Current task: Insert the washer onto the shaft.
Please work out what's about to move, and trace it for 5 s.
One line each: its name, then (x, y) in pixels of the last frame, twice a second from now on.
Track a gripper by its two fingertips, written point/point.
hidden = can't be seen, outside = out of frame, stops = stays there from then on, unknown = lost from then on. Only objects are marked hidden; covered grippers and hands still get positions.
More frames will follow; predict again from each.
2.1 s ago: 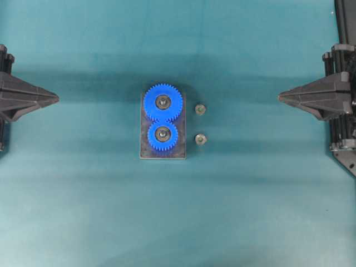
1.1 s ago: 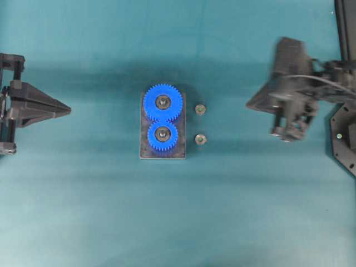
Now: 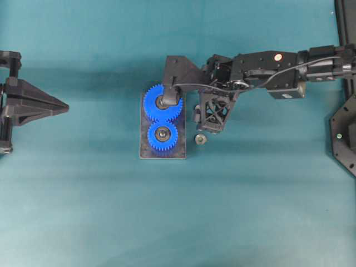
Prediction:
small metal washer: (200, 110) (200, 110) (200, 110) (200, 110) (201, 108) (195, 99) (177, 99) (165, 102) (162, 104) stops
robot's right gripper: (197, 122)/(202, 94) (197, 120)/(201, 93) (197, 122)/(201, 96) (198, 118)/(201, 103) (201, 113)/(203, 103) (198, 106)/(200, 94) (174, 103)/(176, 91) (160, 106)/(161, 94) (160, 108)/(161, 96) (161, 108)/(161, 96) (163, 107)/(164, 95)

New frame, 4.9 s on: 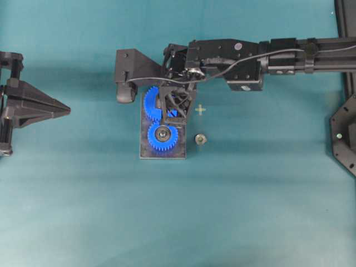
small metal washer: (201, 139) (201, 139) (201, 139) (201, 139) (201, 139) (201, 139) (201, 139) (201, 139) (200, 137) (172, 137) (164, 136)
robot's right gripper: (163, 107)/(164, 95) (164, 108)/(165, 95) (166, 113)/(168, 84) (203, 140)/(203, 110) (203, 154)/(205, 128) (200, 152)/(201, 126) (199, 154)/(200, 128) (201, 149)/(202, 138) (199, 143)/(200, 132) (169, 141)/(169, 129) (161, 141)/(161, 129)

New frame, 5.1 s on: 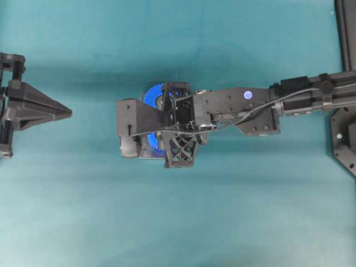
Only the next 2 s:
robot's right gripper: (162, 141)/(161, 129) (162, 141)/(161, 129) (161, 140)/(161, 128) (162, 143)/(161, 121) (161, 141)/(160, 117)

